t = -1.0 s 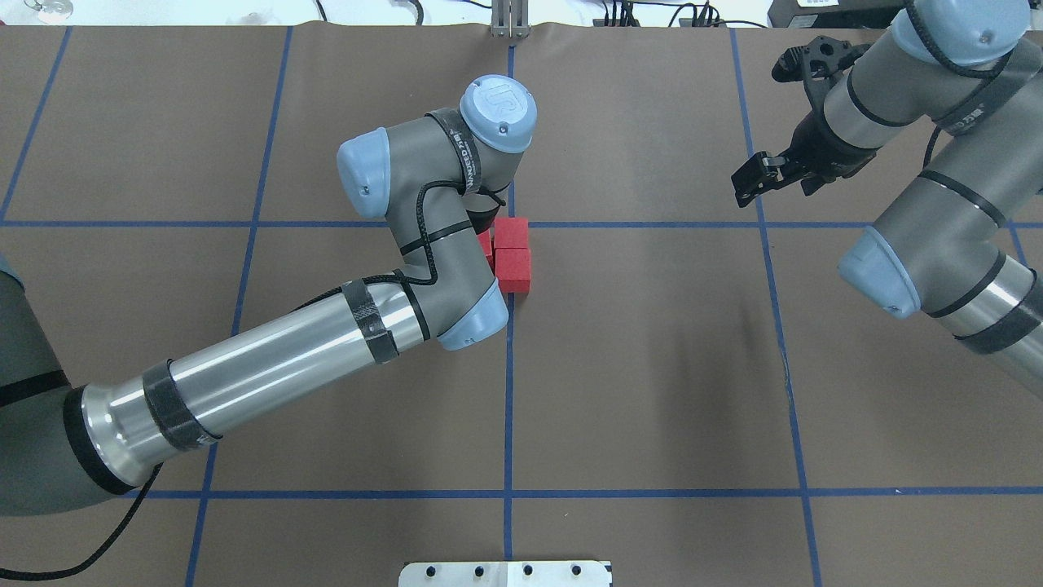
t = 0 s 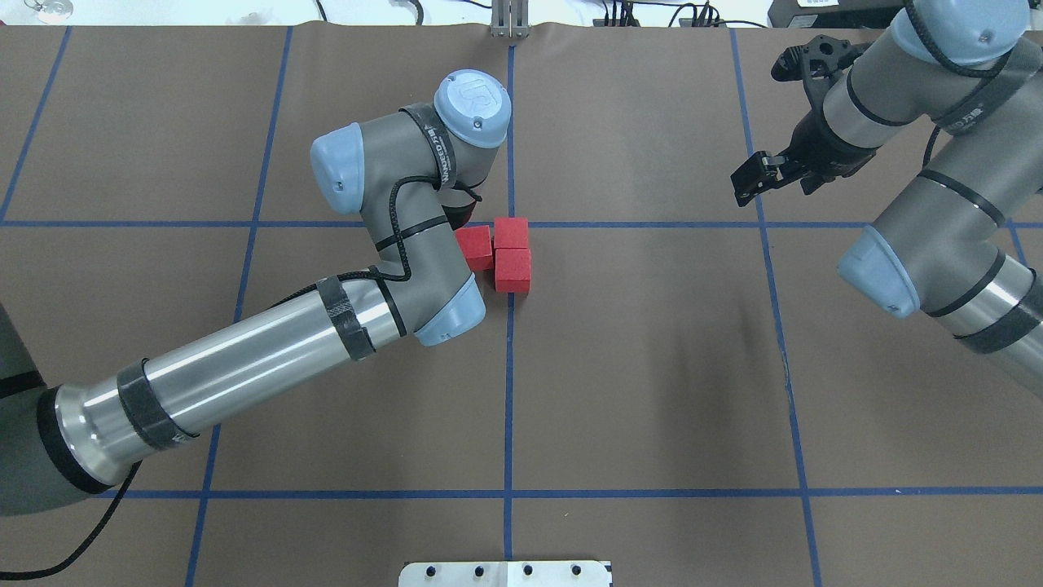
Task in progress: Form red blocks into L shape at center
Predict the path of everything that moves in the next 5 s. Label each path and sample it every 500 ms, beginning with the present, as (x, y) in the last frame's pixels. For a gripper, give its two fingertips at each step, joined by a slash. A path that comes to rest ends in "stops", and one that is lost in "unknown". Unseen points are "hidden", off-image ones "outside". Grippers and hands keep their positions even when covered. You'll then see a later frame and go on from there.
robot's left gripper: (431, 251)/(431, 251) (440, 252)/(440, 252) (453, 247)/(453, 247) (454, 242)/(454, 242) (421, 229)/(421, 229) (351, 209)/(352, 209) (198, 220)/(226, 204) (26, 214)/(107, 201) outside outside outside
robot's right gripper: (741, 201)/(801, 189) (740, 200)/(801, 189) (740, 199)/(801, 188) (739, 199)/(800, 188) (739, 199)/(800, 188) (759, 183)/(821, 174) (829, 149)/(895, 139) (941, 130)/(1011, 118) outside outside outside

